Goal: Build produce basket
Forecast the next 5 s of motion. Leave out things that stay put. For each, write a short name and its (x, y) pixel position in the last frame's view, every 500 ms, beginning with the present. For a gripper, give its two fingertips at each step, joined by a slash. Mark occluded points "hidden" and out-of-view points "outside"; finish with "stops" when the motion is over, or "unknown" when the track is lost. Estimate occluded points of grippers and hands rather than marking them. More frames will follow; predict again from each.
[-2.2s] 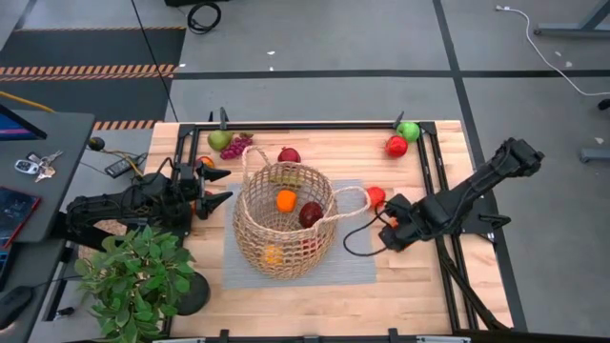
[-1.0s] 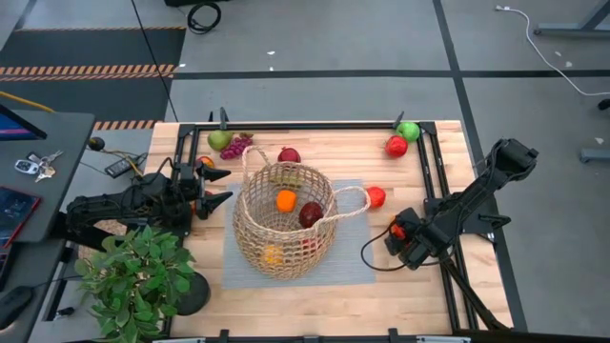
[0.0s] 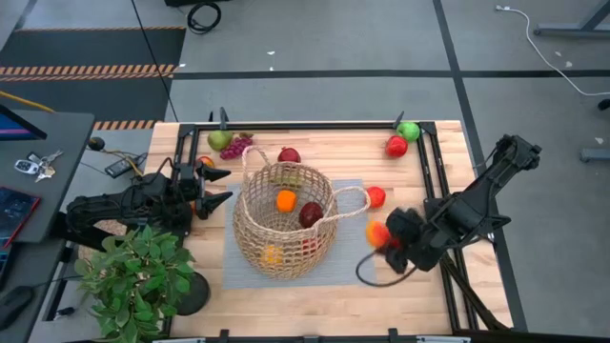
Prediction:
red-yellow mango: (381, 235) (364, 261) (365, 228) (366, 204) (365, 182) (364, 178) (358, 178) (334, 184) (322, 183) (340, 180) (382, 189)
robot's right gripper: (377, 254)/(385, 239) (361, 282)/(351, 255) (355, 241)/(357, 211) (356, 219)/(358, 191) (356, 194)/(358, 166) (357, 180)/(356, 165) (357, 173)/(354, 164) (332, 176)/(325, 164) (315, 197)/(306, 178) (338, 196)/(325, 174) (405, 209)/(377, 200)

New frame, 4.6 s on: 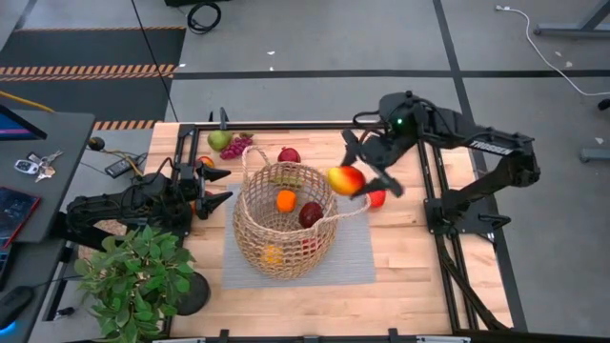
red-yellow mango: (346, 180) (391, 191) (335, 157) (307, 163) (287, 175) (279, 194) (274, 215) (274, 219) (276, 220) stops
robot's right gripper: (350, 200)/(334, 181) (404, 209)/(377, 199) (334, 179)/(330, 159) (297, 193)/(297, 175) (287, 195)/(290, 179) (281, 209)/(282, 192) (277, 231)/(274, 213) (280, 235)/(275, 218) (281, 232)/(276, 209) (284, 213)/(280, 187) (324, 161)/(324, 137)

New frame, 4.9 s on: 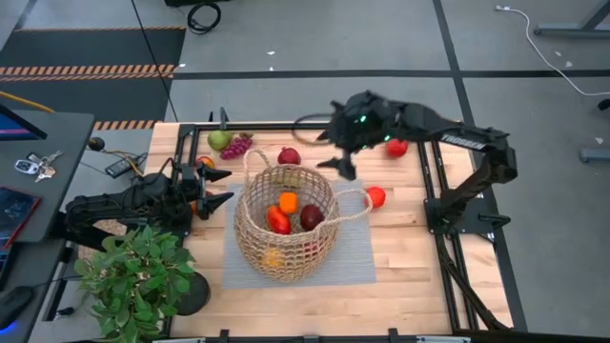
robot's right gripper: (317, 168)/(316, 143) (335, 156)/(337, 131) (338, 158)/(339, 133) (322, 138)/(327, 111) (332, 119)/(346, 99) (361, 125)/(377, 116) (375, 133)/(393, 129) (384, 137)/(405, 134) (384, 140)/(404, 138) (379, 143)/(399, 141) (375, 147)/(393, 144)

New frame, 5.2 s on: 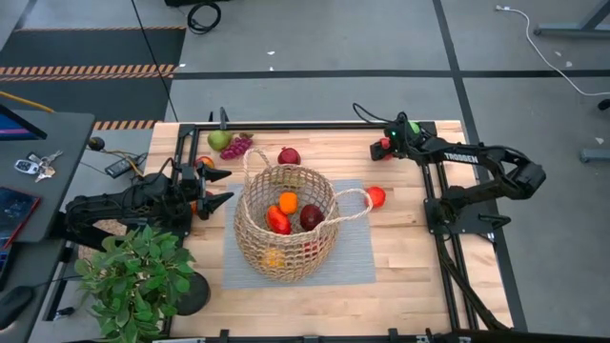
red apple: (387, 149) (373, 146) (349, 142) (346, 147) (336, 156) (311, 172) (295, 183) (295, 180) (295, 177) (294, 170) (294, 163)
robot's right gripper: (374, 148)/(391, 144) (363, 145)/(377, 139) (346, 143)/(353, 132) (347, 152)/(347, 135) (344, 158)/(344, 139) (308, 181)/(309, 159) (290, 196)/(291, 172) (291, 200)/(293, 173) (294, 191)/(292, 171) (295, 189)/(291, 176) (292, 168)/(302, 144)

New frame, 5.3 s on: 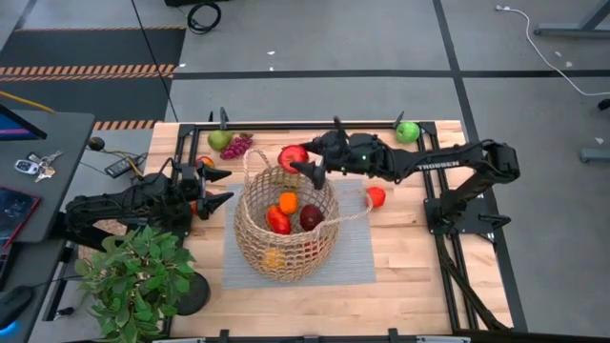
red apple: (294, 159) (293, 170) (293, 182) (290, 192) (279, 200) (276, 201) (279, 209) (287, 227) (291, 235) stops
robot's right gripper: (290, 162)/(298, 146) (311, 194)/(295, 176) (305, 196)/(293, 176) (287, 203)/(285, 181) (273, 212)/(272, 191) (271, 209)/(271, 188) (274, 222)/(270, 203) (279, 234)/(274, 215) (282, 213)/(278, 188) (314, 155)/(321, 132) (339, 144)/(351, 129)

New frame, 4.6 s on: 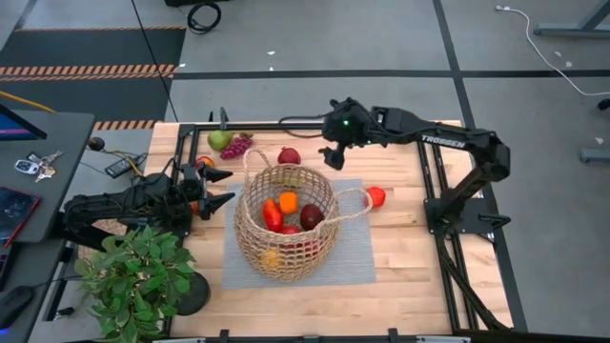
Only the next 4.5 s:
robot's right gripper: (318, 152)/(326, 130) (345, 151)/(357, 137) (366, 180)/(383, 170) (378, 190)/(396, 177) (373, 210)/(390, 199) (366, 207)/(383, 196) (359, 216)/(375, 205) (363, 198)/(383, 191) stops

